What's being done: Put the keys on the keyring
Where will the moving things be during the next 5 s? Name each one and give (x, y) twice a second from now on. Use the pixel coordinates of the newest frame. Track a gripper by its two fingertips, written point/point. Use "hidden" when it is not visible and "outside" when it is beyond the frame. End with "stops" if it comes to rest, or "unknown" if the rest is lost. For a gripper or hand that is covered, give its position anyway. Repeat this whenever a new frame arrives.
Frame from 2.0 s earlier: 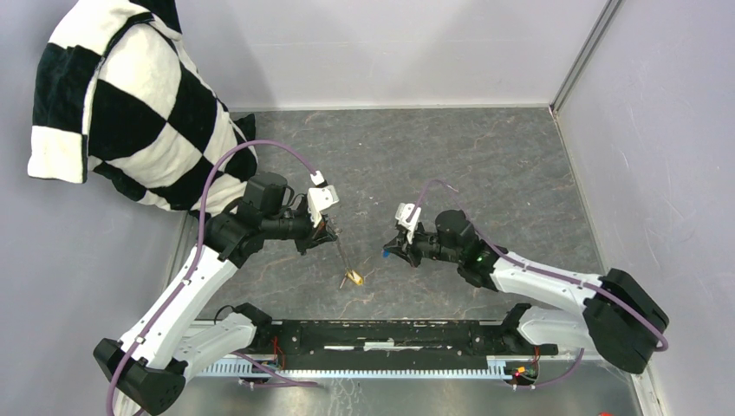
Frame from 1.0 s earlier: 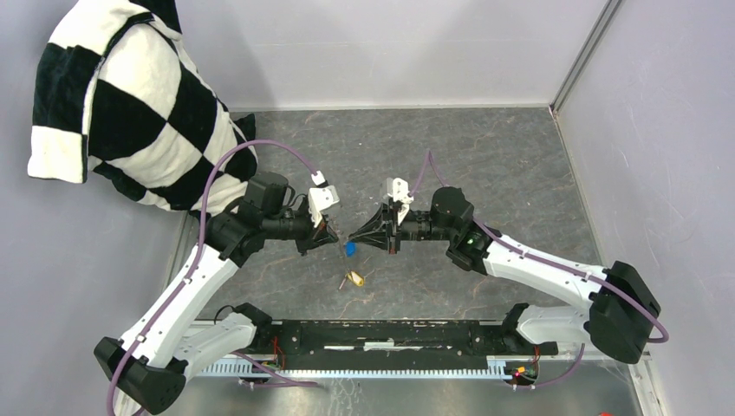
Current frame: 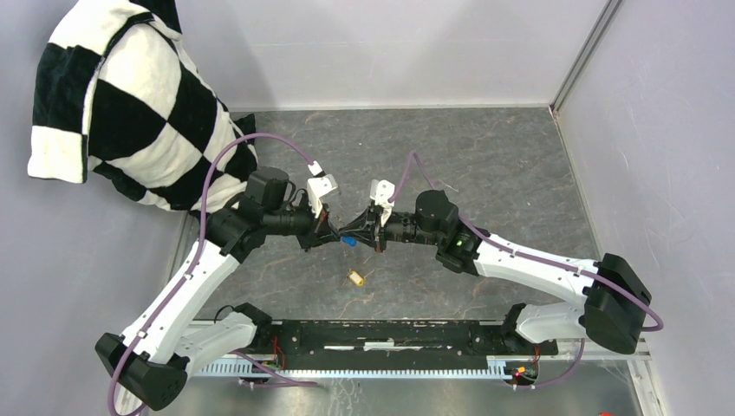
yellow-tagged key: (356, 278) (356, 277) (354, 277) (350, 276) (354, 282) (358, 284) (359, 282) (360, 274) (357, 269) (349, 270) (344, 289)
robot's right gripper: (339, 230)/(339, 230) (341, 223)/(341, 223) (344, 222)/(344, 222) (349, 222)/(349, 222) (359, 234)/(361, 214) (354, 245)/(349, 224) (345, 240)/(345, 240) (345, 228)/(345, 228) (347, 239)/(347, 239) stops

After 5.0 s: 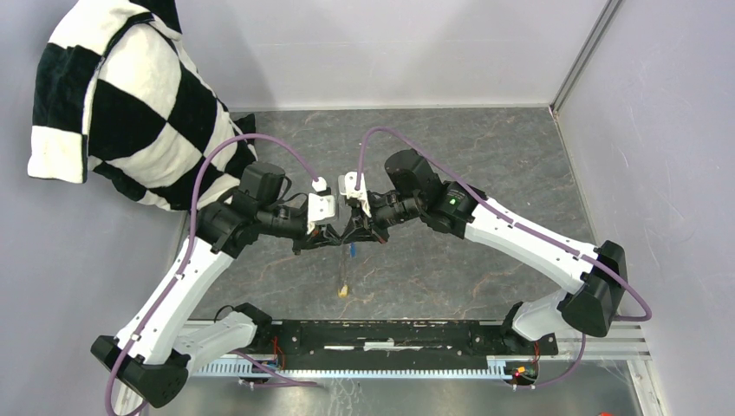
large flat metal keyring: (343, 261) (342, 264) (349, 248) (356, 231) (356, 233) (356, 239) (357, 245) (359, 245) (357, 244) (352, 250) (351, 250)
blue-tagged key: (353, 248) (350, 249) (354, 236) (363, 216) (366, 225) (365, 232) (363, 232) (366, 233) (363, 232) (358, 239) (356, 239)
yellow-tagged key: (343, 291) (347, 286) (348, 278) (356, 265) (358, 263) (358, 268) (360, 274) (362, 278) (360, 268) (356, 273) (355, 275)
robot's left gripper: (342, 241)/(342, 242) (342, 242)/(342, 242) (350, 221)/(350, 221) (355, 210)/(355, 210) (354, 211)/(354, 211) (356, 217)/(356, 217) (357, 220)/(357, 220) (357, 221)/(357, 221) (351, 221)/(351, 233) (348, 233)/(348, 234) (347, 235)/(347, 235)
robot's right gripper: (342, 240)/(342, 240) (341, 240)/(341, 236) (363, 222)/(364, 202) (364, 206)/(364, 206) (365, 208)/(365, 208) (368, 209)/(368, 195) (359, 225)/(357, 211) (356, 216)/(356, 216) (354, 219)/(354, 219) (349, 226)/(349, 226) (345, 230)/(345, 228)

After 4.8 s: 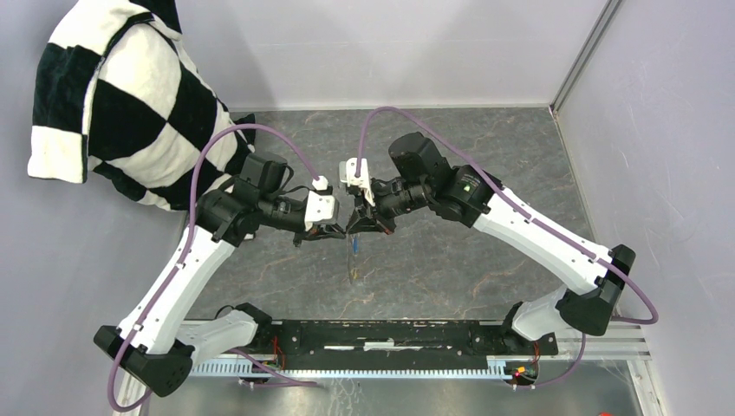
large flat metal keyring: (349, 254) (355, 243) (360, 230) (361, 224) (361, 224) (362, 226) (361, 229) (360, 232) (360, 234) (360, 236) (360, 245)
blue-tagged key: (355, 244) (360, 229) (362, 217) (363, 212) (362, 212) (364, 215) (365, 217) (366, 218) (366, 219) (365, 223) (361, 231)
yellow-tagged key: (354, 276) (356, 273) (363, 258) (368, 254) (363, 259) (366, 261) (365, 264) (364, 265) (363, 265) (363, 259) (363, 274)
robot's left gripper: (346, 236)/(346, 236) (350, 234)/(350, 234) (357, 208)/(357, 208) (357, 204)/(357, 204) (357, 202)/(357, 202) (357, 202)/(357, 202) (358, 205)/(358, 205) (358, 209)/(358, 209) (358, 209)/(358, 209) (356, 204)/(357, 221) (352, 222)/(352, 222)
robot's right gripper: (347, 230)/(347, 230) (365, 208)/(369, 188) (368, 209)/(370, 189) (363, 200)/(364, 192) (363, 198)/(363, 198) (365, 203)/(365, 203) (368, 211)/(369, 196) (367, 205)/(365, 189) (359, 207)/(358, 200) (357, 204)/(357, 204) (353, 220)/(353, 220)

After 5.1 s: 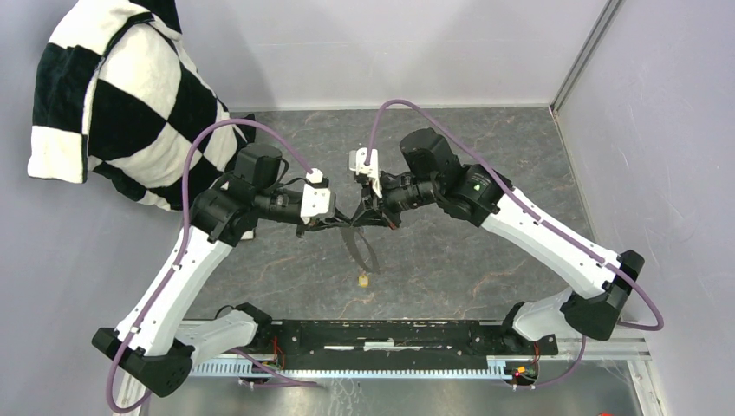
large flat metal keyring: (359, 247) (361, 248) (360, 243) (345, 239) (354, 239) (354, 248) (364, 254) (365, 244) (360, 225) (358, 221) (366, 208)
blue-tagged key: (361, 232) (363, 233) (365, 227) (358, 230) (361, 238) (369, 233) (367, 243) (369, 233) (371, 229) (363, 216) (380, 208)
yellow-tagged key: (363, 279) (365, 273) (358, 278) (328, 267) hidden (357, 255) (350, 287) (369, 277) (365, 256) (369, 247) (381, 237)
robot's left gripper: (351, 224)/(351, 224) (351, 230)/(351, 230) (357, 216)/(357, 216) (362, 217)/(362, 217) (361, 224)/(361, 224) (360, 227)/(360, 227) (360, 229)/(360, 229) (359, 217)/(359, 217) (355, 199)/(355, 199) (354, 198)/(354, 198) (335, 162)/(357, 188)
robot's right gripper: (352, 221)/(352, 221) (359, 211)/(361, 197) (372, 222)/(374, 208) (359, 232)/(359, 225) (364, 230)/(364, 230) (364, 239)/(364, 226) (368, 225)/(367, 213) (371, 233)/(374, 204) (360, 244)/(371, 210) (357, 227)/(357, 227) (390, 208)/(390, 208)

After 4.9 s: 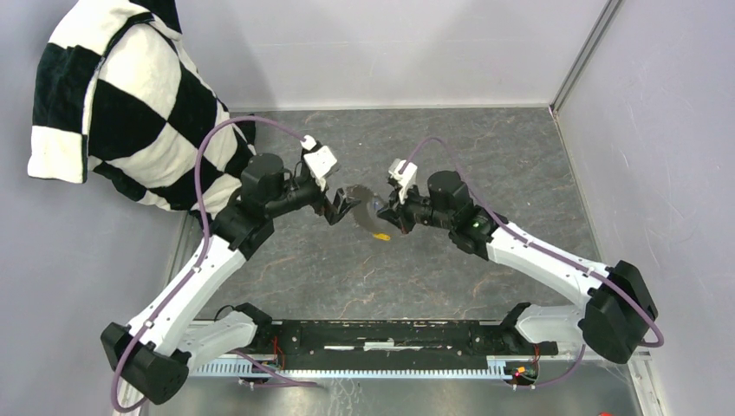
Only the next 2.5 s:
large flat metal keyring: (366, 208) hidden (404, 209) stops
yellow-tagged key: (381, 237) hidden hidden (444, 214) stops
robot's left gripper: (339, 169)/(359, 197) (285, 150)/(312, 162) (281, 176)/(308, 186) (281, 188)/(307, 198) (282, 212)/(308, 220) (273, 204)/(301, 211)
robot's right gripper: (378, 213)/(378, 213) (431, 192)/(431, 192) (402, 221)/(407, 208) (415, 205)/(441, 188) (498, 225)/(531, 226) (501, 210)/(535, 214)

